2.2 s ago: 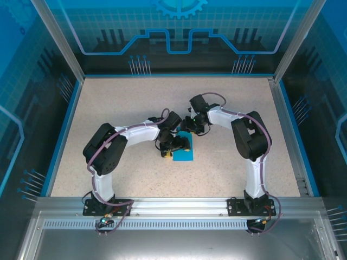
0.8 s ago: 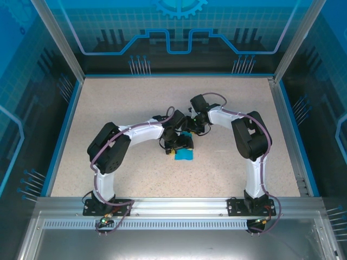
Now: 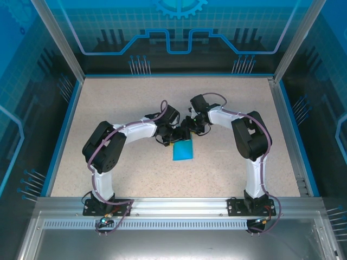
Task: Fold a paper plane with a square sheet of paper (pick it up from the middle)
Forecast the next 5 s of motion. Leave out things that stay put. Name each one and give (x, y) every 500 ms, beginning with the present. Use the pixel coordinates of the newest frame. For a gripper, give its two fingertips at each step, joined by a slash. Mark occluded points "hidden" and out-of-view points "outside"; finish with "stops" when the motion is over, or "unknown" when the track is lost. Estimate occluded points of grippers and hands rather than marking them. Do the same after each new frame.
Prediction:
robot's left gripper: (176, 143)/(188, 140) (174, 151)/(186, 146) (179, 149)/(187, 145) (184, 146)/(190, 143) stops
robot's right gripper: (183, 131)/(189, 132) (183, 131)/(189, 132) (183, 131)/(189, 132) (183, 130)/(189, 132) (193, 132)/(199, 134) (190, 145)/(195, 146) (191, 146)/(192, 146) stops

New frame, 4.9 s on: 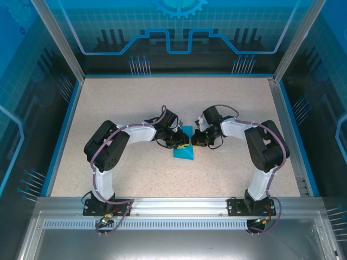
robot's right gripper: (192, 145)/(192, 145) (192, 145)/(192, 145) (192, 146)/(193, 146) (192, 146)/(193, 146) (192, 146)/(192, 146) (192, 145)/(192, 146) (191, 145)/(193, 145) (192, 150)/(193, 150) (190, 156)/(191, 156) (193, 158)/(193, 158) (193, 157)/(194, 157)

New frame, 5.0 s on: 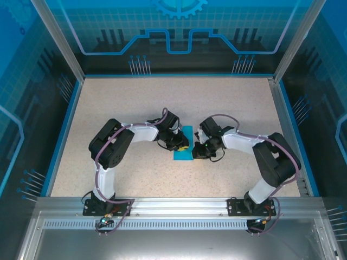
robot's left gripper: (186, 149)/(188, 147) (186, 148)/(188, 147) (186, 148)/(188, 147) (186, 148)/(188, 147) (186, 148)/(188, 147) (186, 148)/(189, 147) (187, 147)/(190, 145) (189, 149)/(191, 148) (187, 151)/(189, 150) (183, 147)/(185, 146) (177, 141)/(179, 140)

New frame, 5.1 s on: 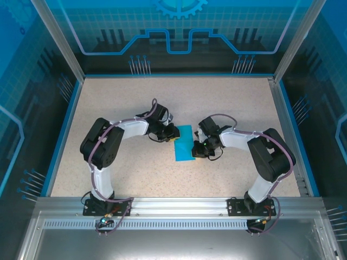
robot's left gripper: (177, 138)/(179, 137) (184, 144)/(186, 144) (181, 148)/(183, 147) stops
robot's right gripper: (194, 156)/(194, 156) (194, 157)/(194, 157) (194, 156)/(194, 156) (191, 150)/(192, 150) (188, 150)/(188, 150) (191, 155)/(191, 155) (188, 150)/(188, 150) (189, 154)/(189, 154) (199, 160)/(199, 160) (191, 153)/(192, 153) (192, 154)/(193, 154)

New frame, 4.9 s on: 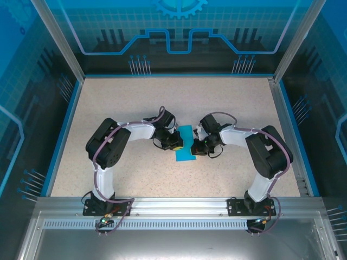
blue folded paper: (184, 144) (184, 144) (185, 144) (185, 144) (185, 144) (185, 143) (185, 143) (177, 132) (166, 118) (151, 119) (166, 125)
robot's left gripper: (181, 148)/(182, 147) (176, 144)/(177, 143) (167, 134)/(170, 132) (168, 142)/(174, 139) (175, 143)/(180, 140) (179, 148)/(184, 144) (183, 145)/(186, 143) (183, 142)/(183, 141) (165, 118)/(166, 118) (159, 125)/(159, 125) (172, 135)/(175, 136)
robot's right gripper: (193, 154)/(193, 154) (193, 154)/(193, 154) (190, 147)/(195, 147) (187, 143)/(194, 142) (190, 141)/(190, 141) (193, 141)/(193, 141) (193, 141)/(193, 141) (199, 127)/(209, 129) (213, 124)/(228, 128) (222, 129)/(237, 135) (224, 129)/(239, 136)

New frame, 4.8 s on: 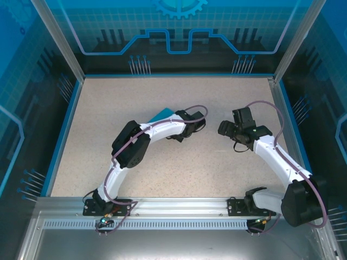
blue folded paper: (162, 122) (172, 129) (177, 134) (178, 136) (179, 138) (180, 140) stops
robot's left gripper: (167, 131)/(168, 132) (177, 139)/(181, 141) (181, 141)/(190, 144) (174, 125)/(184, 124) (154, 141)/(162, 136) (149, 141)/(158, 135) (164, 142)/(171, 138) (176, 138)/(180, 136) stops
robot's right gripper: (223, 129)/(238, 135) (224, 129)/(239, 136) (224, 126)/(239, 133) (208, 125)/(222, 129) (168, 133)/(179, 133) (168, 142)/(177, 139) (177, 133)/(187, 133) (186, 145)/(197, 150) (184, 148)/(193, 153) (182, 152)/(191, 156) (182, 152)/(187, 156)

